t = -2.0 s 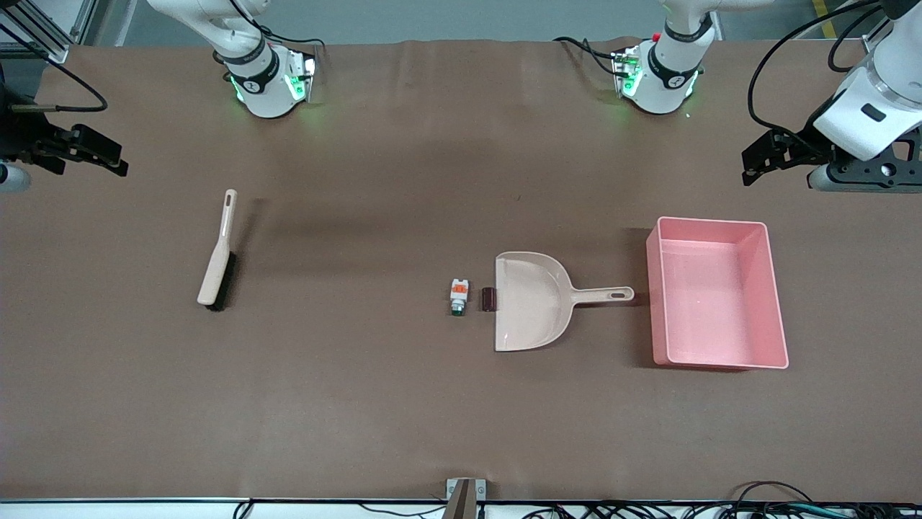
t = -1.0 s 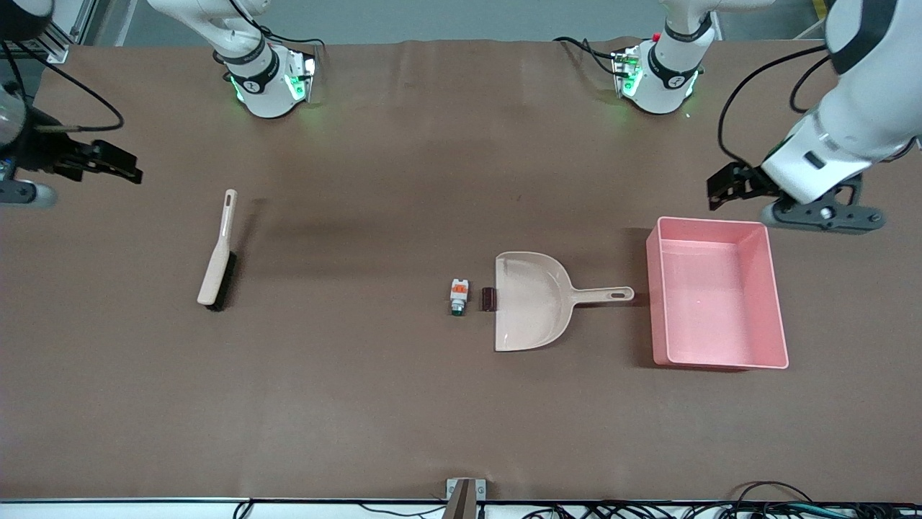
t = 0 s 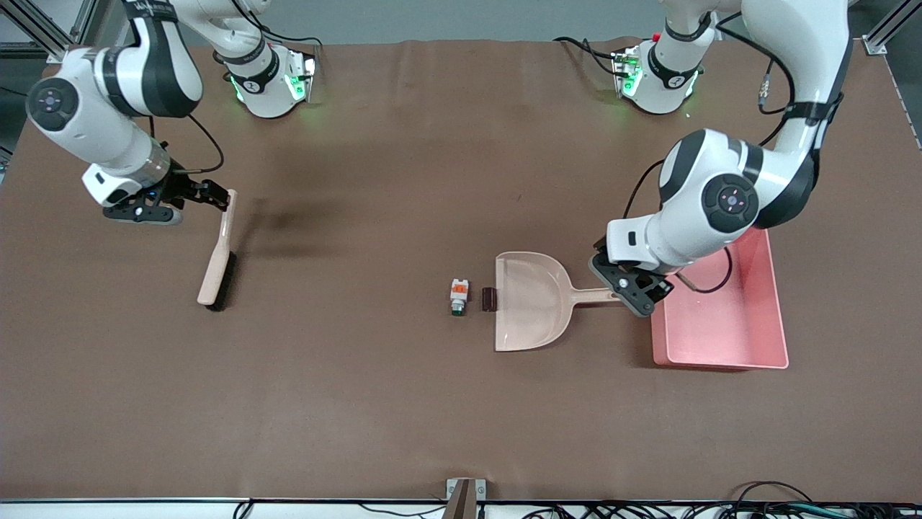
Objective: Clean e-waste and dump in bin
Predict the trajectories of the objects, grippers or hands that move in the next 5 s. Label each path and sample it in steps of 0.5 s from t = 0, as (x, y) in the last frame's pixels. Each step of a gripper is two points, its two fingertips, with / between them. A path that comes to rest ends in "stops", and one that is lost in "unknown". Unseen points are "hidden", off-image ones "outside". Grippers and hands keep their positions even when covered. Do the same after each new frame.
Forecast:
beige hand brush: (219, 257) (219, 257) (219, 257) (219, 257) (219, 257) (219, 257) (218, 257) (225, 258) (249, 257) (331, 254) (404, 268)
robot's left gripper: (601, 262)/(632, 293) (598, 271)/(610, 306) (589, 279)/(594, 310) (583, 284)/(587, 313) (580, 287)/(582, 310) (577, 291)/(578, 306) stops
robot's right gripper: (183, 205)/(223, 207) (200, 205)/(237, 208) (208, 216)/(242, 219) (213, 220)/(242, 223) (217, 222)/(239, 224) (223, 223)/(235, 225) (224, 223)/(234, 225) (224, 226)/(234, 228) (247, 222)/(257, 223) (343, 207)/(353, 208) (416, 239)/(427, 242)

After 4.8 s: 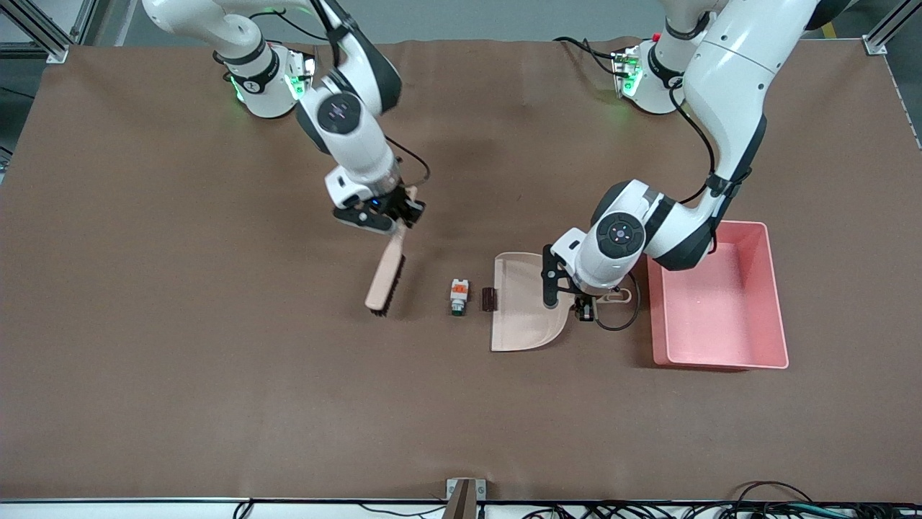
beige hand brush: (392, 259) (423, 280) (445, 271) (468, 268) (491, 266) (496, 262) (460, 256) (380, 259) (276, 261) (225, 254) (226, 255)
beige dustpan: (540, 300) (536, 301) (532, 301) (532, 302) (533, 302) (531, 302) (526, 302) (509, 299) (499, 300) (544, 307) (624, 311)
small white, orange and green switch: (460, 296) (460, 296) (462, 296) (483, 296) (503, 297) (515, 297) (510, 297) (492, 295) (482, 296) (526, 301) (605, 302)
dark cylindrical capacitor: (488, 298) (484, 298) (484, 299) (508, 302) (531, 306) (544, 309) (533, 310) (518, 309) (515, 311) (561, 316) (642, 317)
robot's left gripper: (575, 294)/(576, 308) (570, 295)/(571, 309) (567, 295)/(568, 308) (567, 295)/(568, 309) (567, 295)/(568, 309) (569, 295)/(570, 309) (569, 297)/(569, 310) (542, 296)/(542, 310) (529, 297)/(529, 311) (592, 306)/(594, 322) (694, 310)/(699, 327)
robot's right gripper: (399, 221)/(409, 224) (429, 246)/(439, 249) (450, 233)/(461, 235) (473, 237)/(484, 239) (502, 229)/(513, 231) (509, 223)/(519, 225) (480, 212)/(492, 215) (389, 222)/(401, 225) (277, 224)/(288, 226) (215, 221)/(226, 222) (221, 224)/(231, 225)

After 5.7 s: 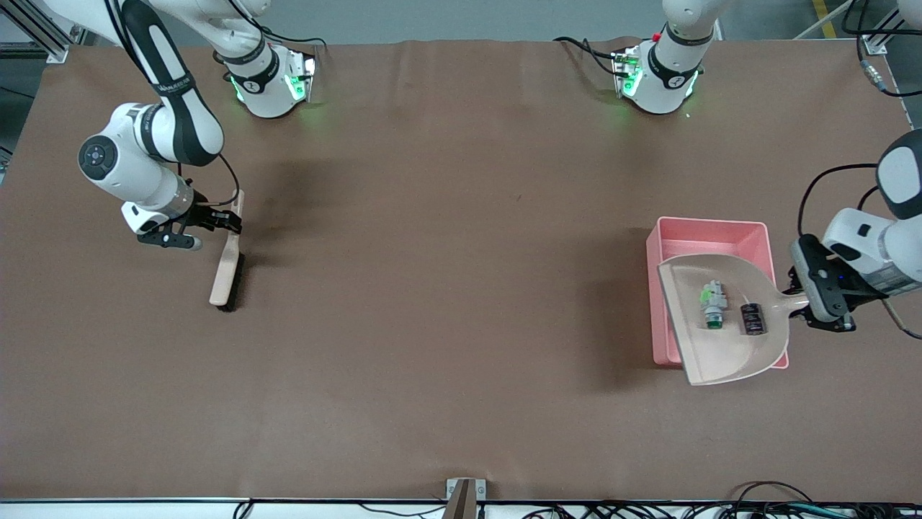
beige dustpan: (733, 316) (777, 299) (790, 290) (788, 296) (789, 305) (720, 326) (603, 315) (551, 297) (548, 289) stops
small white, orange and green switch: (713, 304) (758, 288) (760, 282) (682, 283) (673, 257) stops
dark cylindrical capacitor: (752, 319) (792, 306) (781, 297) (706, 300) hidden hidden hidden hidden hidden hidden hidden
robot's left gripper: (783, 299)/(790, 316) (836, 288)/(841, 305) (844, 285)/(846, 301) (842, 289)/(844, 306) (854, 294)/(859, 311) (772, 302)/(780, 320) (635, 282)/(643, 297) (583, 274)/(588, 288) (588, 279)/(590, 292) (585, 282)/(586, 296) (580, 281)/(581, 295)
robot's right gripper: (213, 227)/(237, 230) (184, 232)/(220, 236) (121, 248)/(165, 251) (59, 213)/(112, 216) (34, 170)/(91, 173) (40, 175)/(96, 179) (29, 176)/(90, 179) stops

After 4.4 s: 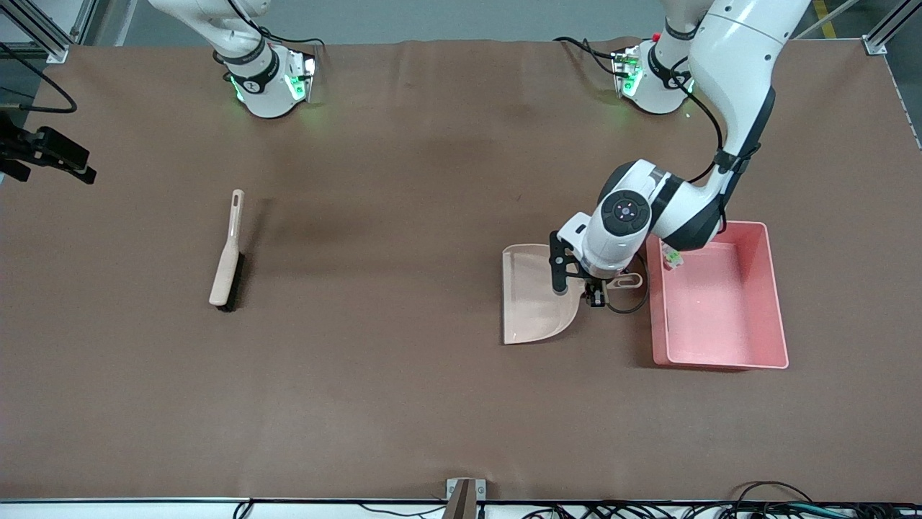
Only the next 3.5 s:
robot's left gripper: (585, 282)/(587, 296) (581, 281)/(582, 295) (575, 280)/(575, 293) (576, 278)/(582, 308) (605, 259)/(644, 288) (675, 237)/(730, 247) (747, 198)/(807, 199) (774, 179)/(835, 178)

